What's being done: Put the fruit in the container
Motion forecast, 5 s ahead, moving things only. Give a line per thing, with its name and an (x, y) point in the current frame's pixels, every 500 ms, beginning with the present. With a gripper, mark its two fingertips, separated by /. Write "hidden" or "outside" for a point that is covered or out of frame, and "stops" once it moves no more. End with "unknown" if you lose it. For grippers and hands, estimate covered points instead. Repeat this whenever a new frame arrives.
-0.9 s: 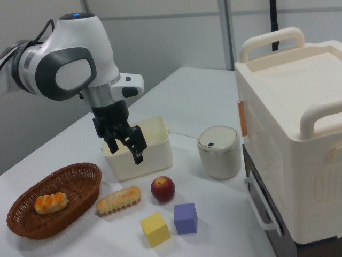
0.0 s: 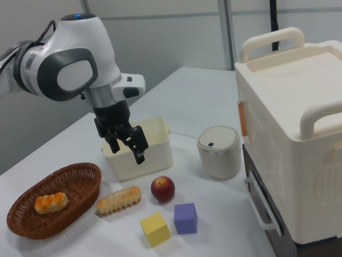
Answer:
red apple: (163, 189) (163, 189) (163, 189) (163, 189) (163, 189) (163, 189) (163, 189) (152, 171) (140, 152) (133, 139) hidden
gripper: (141, 162)/(119, 152) (143, 165)/(121, 155) (144, 164)/(122, 155) (147, 166)/(125, 157) (154, 165)/(132, 157) (164, 178)/(143, 172) (173, 189)/(152, 183) (171, 191)/(153, 187) (162, 169)/(143, 165) (138, 136)/(120, 133) (130, 130)/(112, 129)

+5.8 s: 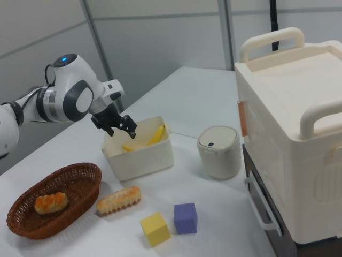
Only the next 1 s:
gripper: (134, 137)/(114, 134) (149, 149)/(129, 144) (149, 152)/(129, 144)

